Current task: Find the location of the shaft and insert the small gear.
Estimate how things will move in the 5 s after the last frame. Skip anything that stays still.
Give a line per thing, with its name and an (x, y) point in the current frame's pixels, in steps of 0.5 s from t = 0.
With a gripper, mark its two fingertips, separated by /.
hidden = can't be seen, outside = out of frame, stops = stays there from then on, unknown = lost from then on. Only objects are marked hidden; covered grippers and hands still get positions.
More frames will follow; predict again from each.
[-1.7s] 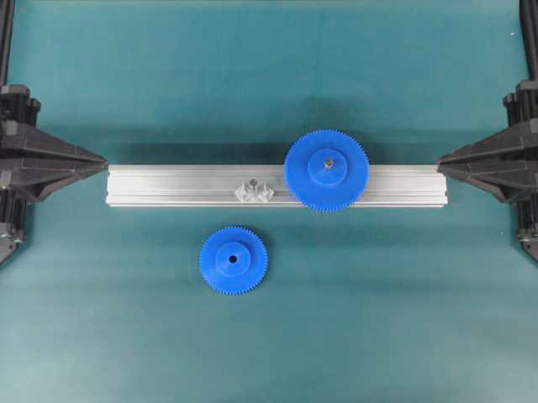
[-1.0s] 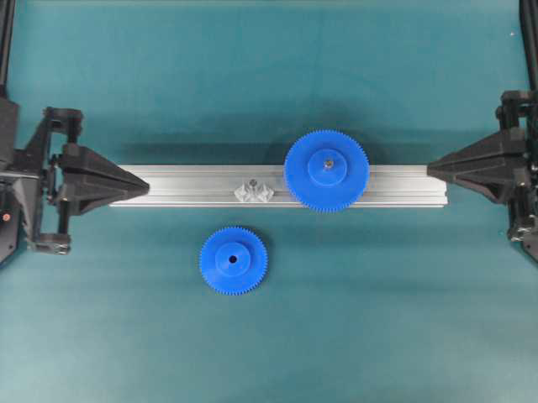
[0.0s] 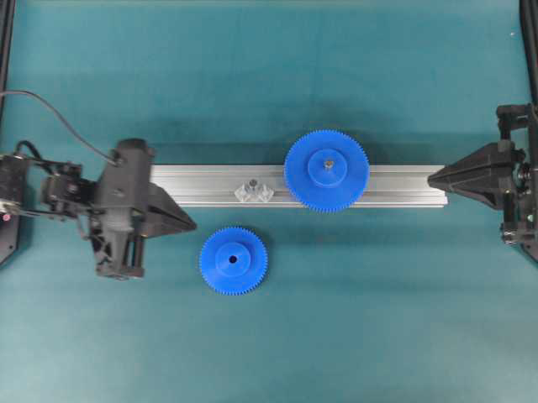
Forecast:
robot's left gripper: (190, 226)/(190, 229) (214, 235)/(213, 238) (224, 251)/(223, 254) (235, 254)/(235, 257) (238, 254)/(238, 257) (238, 254)/(238, 257) (241, 231)/(235, 282) stops

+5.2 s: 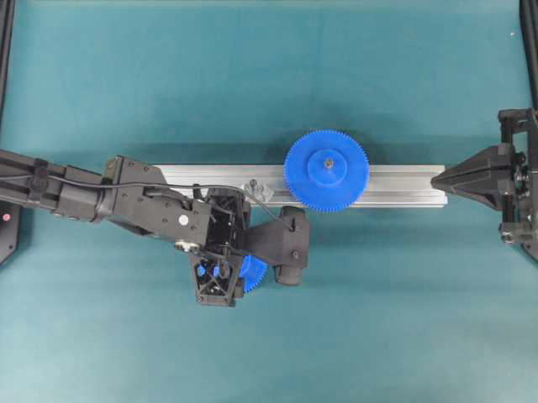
small blue gear: (234, 260) (234, 260) (234, 260) (223, 258) (220, 250) (229, 231) (232, 212) (236, 194) (242, 187) (251, 187) (258, 190)
robot's left gripper: (242, 233)/(236, 286) (237, 242)/(233, 279) (235, 241)/(231, 279) (230, 238)/(225, 276) (227, 230)/(218, 270) (235, 202)/(226, 245) (234, 177)/(224, 221) (243, 154)/(232, 200) (247, 153)/(237, 198) (256, 158)/(246, 201) (263, 164)/(254, 205)

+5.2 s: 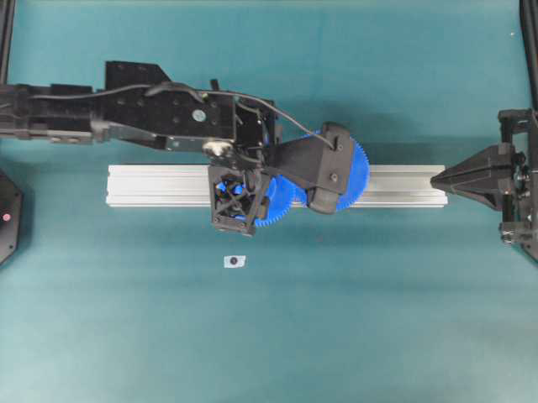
robot's left gripper: (267, 168)/(259, 208) (266, 167)/(258, 206) (263, 168)/(255, 207) (258, 158)/(251, 196) (258, 157)/(251, 196) (258, 157)/(252, 196) (262, 152)/(256, 197) (265, 147)/(258, 194) (264, 141)/(259, 190) (261, 143)/(256, 192) (256, 147)/(249, 196)

